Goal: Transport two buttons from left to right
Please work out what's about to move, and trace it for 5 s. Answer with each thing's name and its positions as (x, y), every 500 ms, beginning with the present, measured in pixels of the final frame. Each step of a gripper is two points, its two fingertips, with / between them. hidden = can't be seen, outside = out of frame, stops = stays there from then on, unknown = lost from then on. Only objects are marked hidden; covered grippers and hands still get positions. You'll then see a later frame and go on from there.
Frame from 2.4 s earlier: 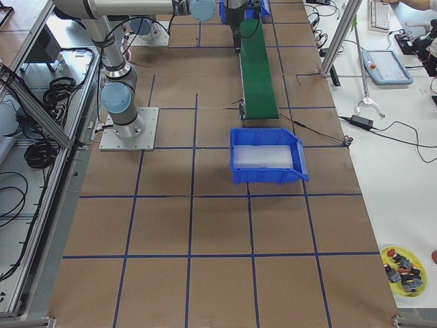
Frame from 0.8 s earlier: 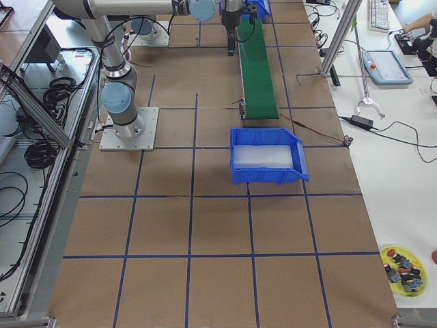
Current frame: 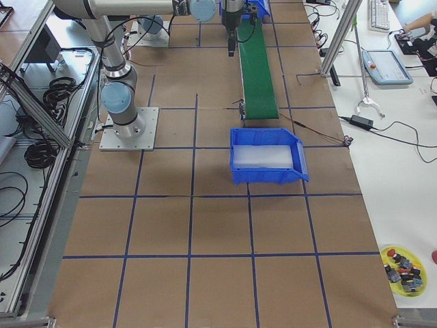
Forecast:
robot's left gripper: outside outside outside outside outside/(232, 1) (233, 0)/(232, 7) (230, 6)/(229, 13) (229, 6)/(229, 13) (232, 3)/(232, 7) outside outside

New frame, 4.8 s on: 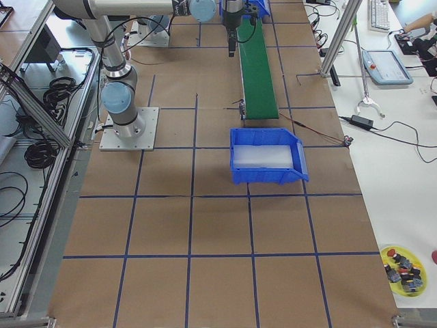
yellow-capped push button: hidden hidden hidden (250, 23) (250, 24) (249, 26) (250, 28) (250, 30) (251, 31) (251, 33) (252, 35)
robot's left gripper: outside outside outside/(249, 3) (252, 16)/(252, 20) (248, 23)/(249, 26) (249, 14)/(251, 22) outside/(251, 4) outside outside outside outside

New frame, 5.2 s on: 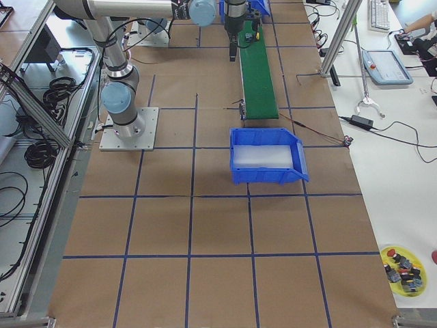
yellow-capped push button: (252, 36) (253, 39) (253, 41) (253, 43) (253, 45) (254, 47) (254, 49) (254, 51) (255, 54) (255, 56) (256, 59)
robot's left gripper: outside outside/(246, 6) (245, 3)/(245, 10) (246, 4)/(246, 10) (247, 4)/(247, 7) outside outside outside outside (253, 3)/(254, 6) (252, 14)/(251, 17)
robot's right gripper: (233, 47)/(232, 61) (233, 48)/(233, 62) (233, 50)/(233, 64) (233, 51)/(232, 64) (233, 50)/(233, 63) (233, 50)/(233, 64) (234, 51)/(234, 65) (238, 52)/(237, 66) (242, 58)/(242, 72) (247, 64)/(247, 78) (249, 66)/(249, 80)

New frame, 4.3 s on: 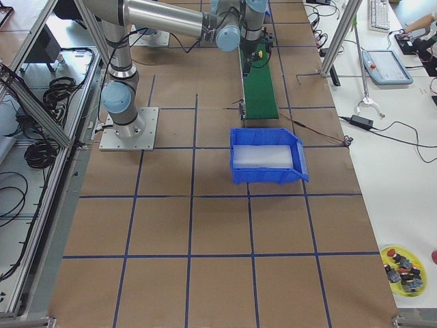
yellow-capped push button: (255, 55) (256, 58) (256, 60) (256, 63) (257, 65) (257, 68) (257, 71) (258, 74) (258, 77) (259, 80) (259, 83)
robot's left gripper: outside/(255, 3) (252, 11)/(252, 14) (251, 18)/(250, 22) (250, 20)/(250, 24) (253, 7)/(253, 16) outside outside outside outside stops
robot's right gripper: (245, 62)/(245, 76) (249, 66)/(249, 80) (250, 65)/(250, 79) (249, 66)/(249, 80) (249, 66)/(249, 80) (250, 65)/(250, 79) (250, 65)/(250, 79) (252, 67)/(252, 81) (259, 71)/(259, 85) (262, 73)/(261, 88) (261, 75)/(260, 89)

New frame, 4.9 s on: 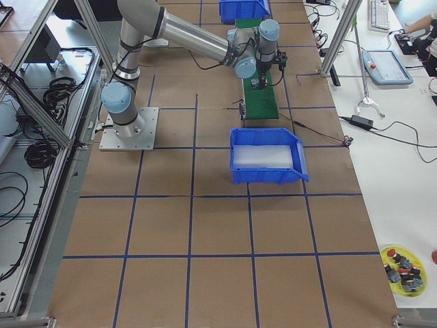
yellow-capped push button: (259, 83) (259, 86) (260, 89) (266, 93) (273, 96) (272, 109) (264, 130) (255, 151) (253, 154) stops
robot's right gripper: (261, 74)/(260, 89) (259, 78)/(258, 92) (258, 84)/(258, 97) (256, 91)/(256, 97) (264, 88)/(265, 94) (270, 115)/(272, 122) (263, 143)/(265, 150) (252, 149)/(254, 157) (248, 153)/(250, 160) (247, 155)/(249, 163) (251, 148)/(254, 163)

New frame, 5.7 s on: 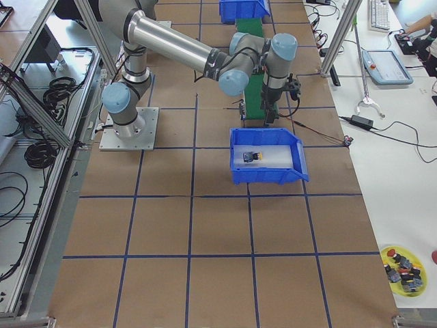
red-capped push button: (258, 69) (259, 72) (259, 75) (259, 78) (260, 80) (260, 83) (261, 86) (261, 89) (266, 93) (272, 97) (275, 98)
robot's right gripper: (261, 117)/(264, 133) (267, 72)/(269, 87) (265, 61)/(266, 77) (264, 66)/(265, 81) (264, 72)/(264, 87) (263, 76)/(263, 90) (261, 77)/(261, 91) (259, 82)/(259, 96) (257, 89)/(257, 96) (262, 91)/(262, 97) (276, 110)/(277, 117)

